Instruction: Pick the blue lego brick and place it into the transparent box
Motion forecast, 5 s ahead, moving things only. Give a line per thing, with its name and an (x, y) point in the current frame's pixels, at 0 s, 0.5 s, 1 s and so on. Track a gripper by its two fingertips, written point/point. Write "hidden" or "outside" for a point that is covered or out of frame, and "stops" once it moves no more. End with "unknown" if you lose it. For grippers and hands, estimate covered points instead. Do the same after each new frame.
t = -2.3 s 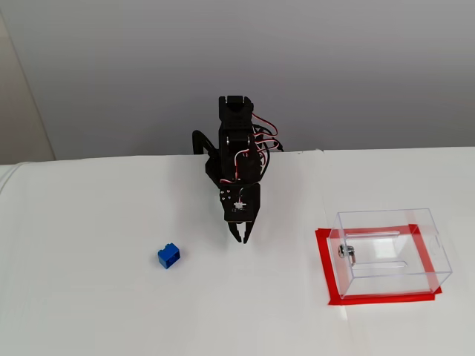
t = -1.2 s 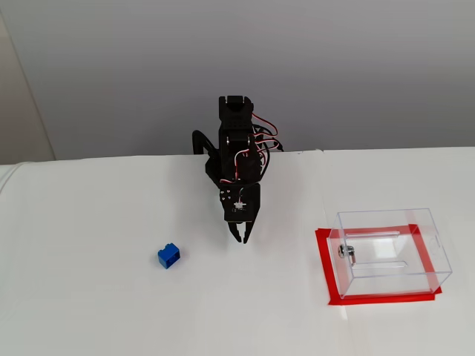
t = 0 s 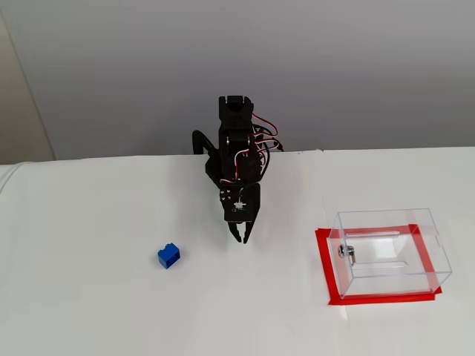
gripper: (243, 241)/(243, 241) (243, 241)/(243, 241) (243, 241)/(243, 241) (243, 241)/(243, 241) (243, 241)/(243, 241) (243, 241)/(243, 241) (252, 239)/(252, 239) (257, 233)/(257, 233) (240, 240)/(240, 240) (196, 234)/(196, 234) (160, 245)/(160, 245)

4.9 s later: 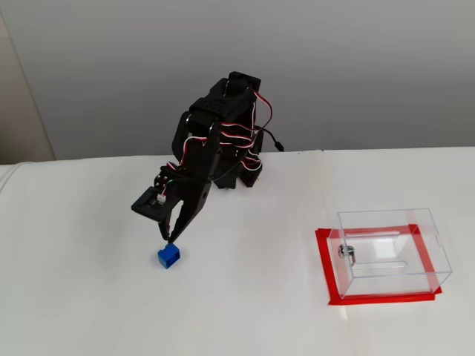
blue lego brick: (168, 256) (168, 256) (168, 256) (168, 256) (168, 256) (168, 256) hidden hidden hidden (169, 271) (169, 271)
gripper: (170, 245)/(170, 245) (158, 231)/(158, 231) (178, 227)/(178, 227) (175, 233)/(175, 233) (173, 243)/(154, 235) (173, 251)/(153, 243) (177, 257)/(157, 250) (183, 261)/(164, 254) (184, 261)/(177, 258) (187, 257)/(184, 256) (187, 257)/(171, 252)

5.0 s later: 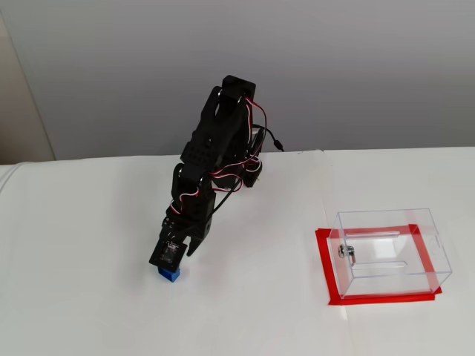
blue lego brick: (169, 271) (169, 271) (169, 271) (169, 271) (169, 271) (169, 271) (169, 271) (170, 271) (170, 271) (172, 271) (181, 269)
gripper: (187, 257)/(171, 252) (187, 259)/(167, 253) (182, 267)/(162, 260) (183, 271)/(163, 264) (183, 275)/(164, 267) (183, 276)/(164, 269) (183, 277)/(164, 270) (182, 281)/(162, 273) (183, 280)/(164, 273) (183, 280)/(171, 276) (184, 282)/(172, 278)

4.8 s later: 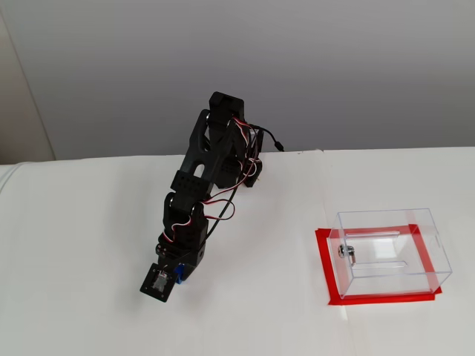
blue lego brick: (174, 272) (193, 264) (212, 255) (242, 244) (315, 219) (360, 201) (374, 215) (387, 229) (377, 247) (366, 261) (366, 261)
gripper: (183, 280)/(171, 276) (185, 283)/(172, 279) (201, 276)/(186, 273) (252, 257)/(236, 258) (327, 229)/(314, 235) (371, 204)/(362, 213) (391, 221)/(384, 230) (394, 230)/(387, 239) (394, 229)/(384, 244) (395, 228)/(384, 244) (396, 223)/(395, 225)

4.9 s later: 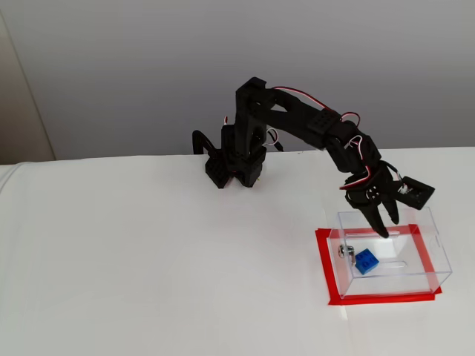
gripper: (395, 227)/(390, 236) (387, 214)/(386, 215) (317, 221)/(317, 221) (262, 222)/(261, 222) (249, 229)/(249, 229) (246, 243)/(246, 243) (241, 241)/(241, 241) stops

